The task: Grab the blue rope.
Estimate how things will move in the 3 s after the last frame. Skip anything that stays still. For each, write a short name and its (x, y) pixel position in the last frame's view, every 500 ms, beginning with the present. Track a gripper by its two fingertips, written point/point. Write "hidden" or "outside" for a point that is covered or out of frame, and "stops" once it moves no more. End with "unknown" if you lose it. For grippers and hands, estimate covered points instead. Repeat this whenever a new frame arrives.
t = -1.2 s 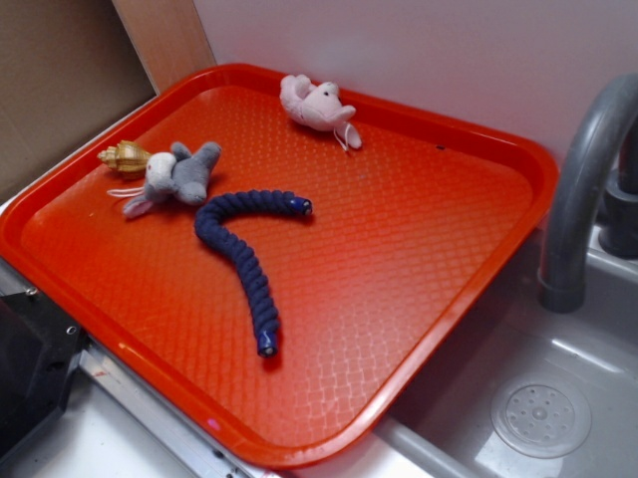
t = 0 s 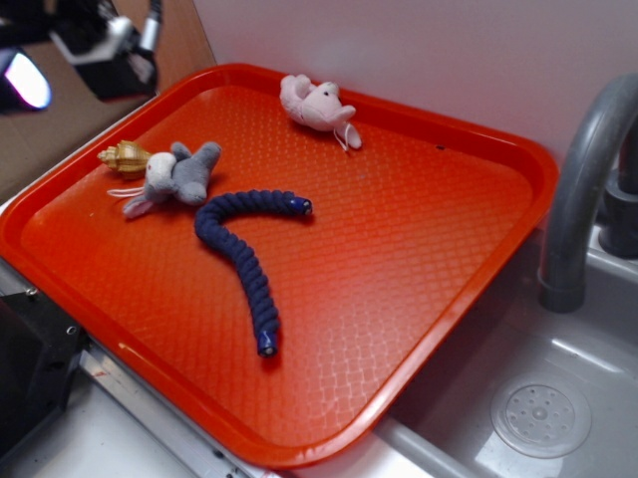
blue rope: (242, 252) (242, 252) (242, 252) (241, 253) (232, 255) (219, 244) (199, 221)
robot's right gripper: (93, 108)/(178, 93) (182, 161)/(260, 144) (223, 209)/(298, 205) (223, 254)/(296, 260) (237, 265)/(297, 269) (240, 265)/(269, 270) (211, 168)/(239, 174)

